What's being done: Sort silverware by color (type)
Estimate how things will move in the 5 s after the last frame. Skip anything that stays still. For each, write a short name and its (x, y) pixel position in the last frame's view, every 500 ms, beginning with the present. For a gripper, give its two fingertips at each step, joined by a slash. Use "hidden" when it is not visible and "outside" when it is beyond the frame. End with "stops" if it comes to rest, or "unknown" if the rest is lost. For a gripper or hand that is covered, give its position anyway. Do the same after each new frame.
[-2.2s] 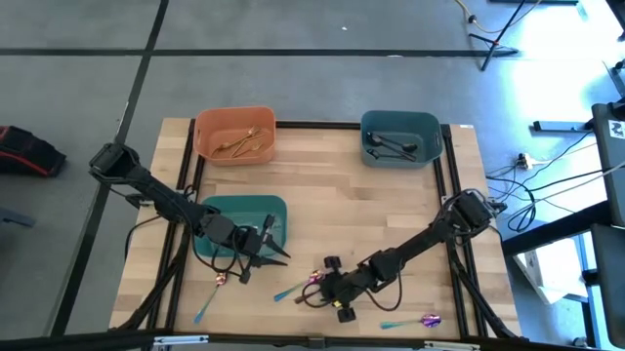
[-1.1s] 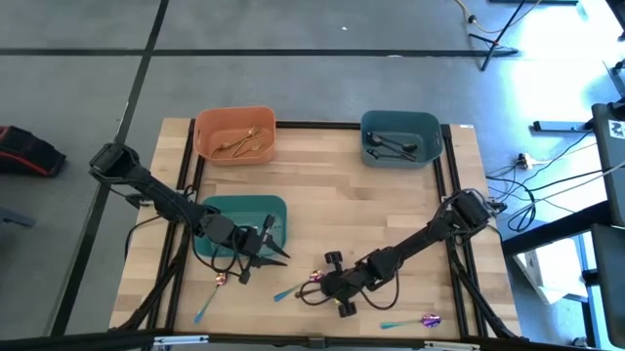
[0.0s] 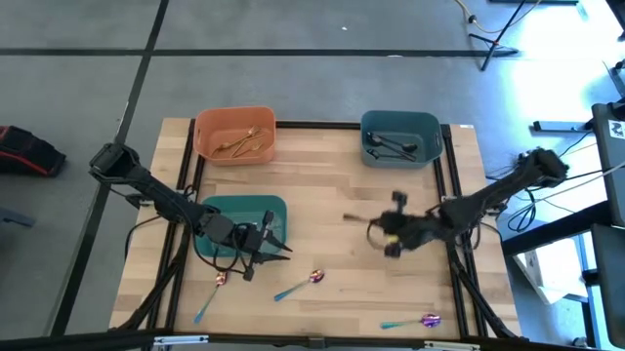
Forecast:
black spoon: (367, 221) (390, 154) (391, 149) (391, 146) (390, 148) (391, 152) stops
robot's left gripper: (292, 252)/(290, 259) (298, 236)/(297, 242) (304, 212)/(303, 218) (305, 201)/(305, 207) (305, 199)/(305, 205) (305, 199)/(305, 205) (304, 195)/(305, 207) (305, 209)/(305, 222) (315, 241)/(313, 254) (306, 275)/(306, 288) (291, 282)/(294, 294)
robot's right gripper: (371, 222)/(371, 222) (392, 160)/(392, 160) (397, 136)/(397, 136) (397, 136)/(397, 136) (390, 142)/(390, 142) (390, 132)/(396, 127) (364, 150)/(370, 140) (354, 215)/(354, 204) (355, 241)/(354, 229) (355, 257)/(353, 245) (356, 260)/(354, 249)

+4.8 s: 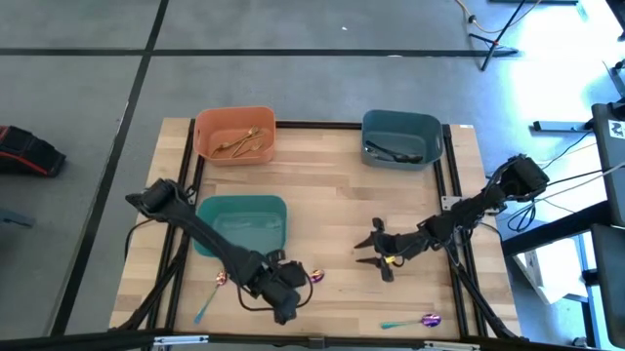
iridescent spoon: (300, 285) (300, 285) (300, 285) (300, 285) (300, 285) (300, 285) (300, 285) (300, 286) (294, 278) (265, 233) (253, 228)
robot's left gripper: (295, 282)/(297, 295) (295, 284)/(297, 296) (296, 281)/(299, 292) (254, 278)/(260, 288) (239, 268)/(245, 278) (297, 288)/(302, 300) (301, 281)/(306, 292) (300, 281)/(302, 287) (302, 286)/(302, 287) (272, 234)/(272, 234) (257, 228)/(258, 228)

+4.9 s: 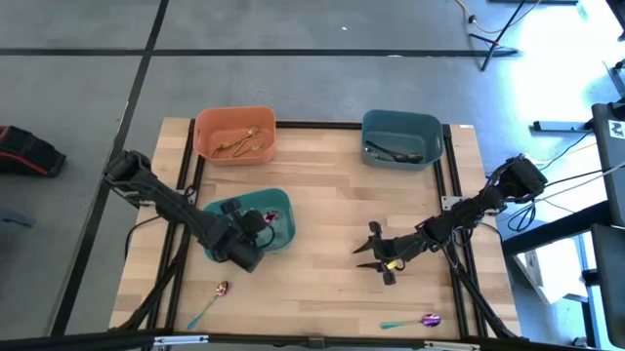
iridescent spoon: (209, 304) (209, 304) (209, 304) (209, 304) (209, 304) (209, 304) (209, 304) (224, 302) (238, 299) (258, 280) (264, 234)
robot's left gripper: (256, 224)/(256, 225) (257, 235)/(257, 235) (257, 234)/(259, 240) (264, 240)/(266, 247) (222, 289)/(226, 295) (211, 305)/(215, 310) (208, 303)/(212, 308) (211, 303)/(211, 303) (223, 310)/(223, 310) (267, 280)/(267, 281) (267, 227)/(267, 227)

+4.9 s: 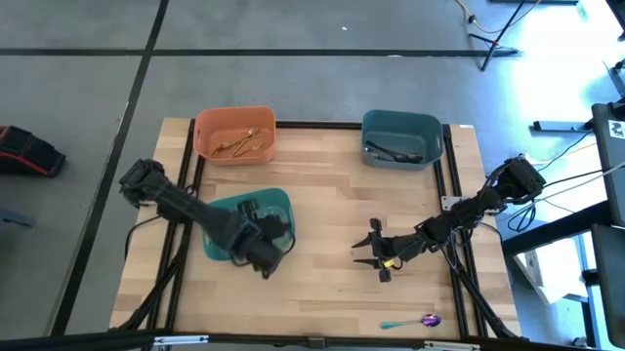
iridescent spoon: (268, 232) (250, 240) (246, 239) stops
iridescent spoon: (412, 322) (412, 322) (412, 322) (412, 322) (412, 322) (412, 321) (410, 319) (400, 314) (360, 302) (333, 290) (325, 287)
robot's left gripper: (268, 233)/(269, 234) (255, 226)/(255, 226) (255, 228)/(256, 231) (261, 233)/(262, 239) (287, 259)/(287, 266) (286, 263)/(286, 270) (286, 262)/(286, 269) (290, 254)/(291, 263) (290, 269)/(292, 280) (305, 285)/(307, 297) (319, 286)/(320, 298)
robot's right gripper: (353, 260)/(351, 248) (353, 260)/(352, 248) (353, 260)/(352, 248) (357, 267)/(355, 255) (398, 306)/(395, 293) (420, 330)/(417, 317) (415, 320)/(414, 319) (404, 314)/(404, 314) (362, 302)/(362, 302) (334, 288)/(334, 288) (323, 285)/(323, 285)

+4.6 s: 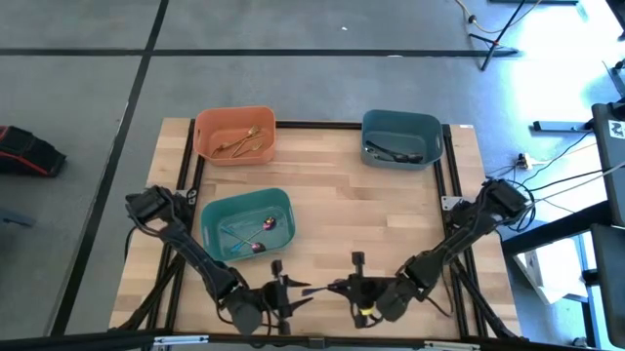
iridescent spoon: (328, 288) (324, 287) (320, 287) (306, 278) (278, 257) (259, 244) (255, 241) (251, 238) stops
robot's left gripper: (310, 286)/(312, 298) (319, 284)/(320, 297) (322, 287)/(322, 288) (316, 285)/(317, 286) (293, 257)/(293, 258) (259, 235)/(259, 236) (252, 230)/(252, 231) (254, 234)/(255, 234) (256, 229)/(257, 231) (253, 235)/(255, 243) (250, 226)/(252, 235)
robot's right gripper: (330, 287)/(330, 287) (322, 286)/(322, 286) (322, 286)/(322, 286) (337, 299)/(336, 287) (351, 299)/(350, 286) (349, 300)/(349, 288) (348, 301)/(348, 289) (347, 300)/(347, 288) (345, 297)/(346, 286) (344, 295)/(345, 284) (345, 269)/(346, 258)

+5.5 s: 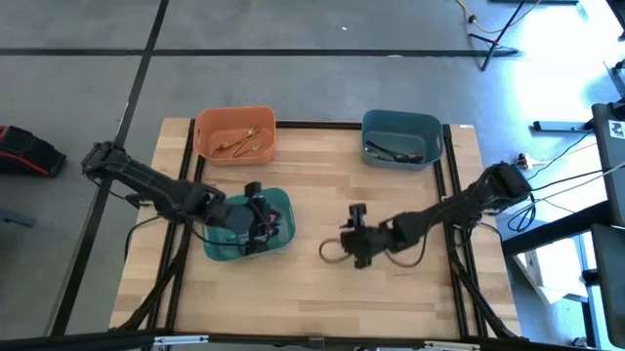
robot's left gripper: (279, 215)/(279, 224) (285, 185)/(285, 193) (270, 172)/(271, 180) (257, 175)/(257, 177) (255, 185)/(255, 185) (250, 186)/(250, 186) stops
robot's right gripper: (341, 239)/(340, 229) (358, 207)/(359, 197) (366, 194)/(367, 187) (376, 188)/(377, 187) (384, 194)/(384, 194) (389, 196)/(389, 196) stops

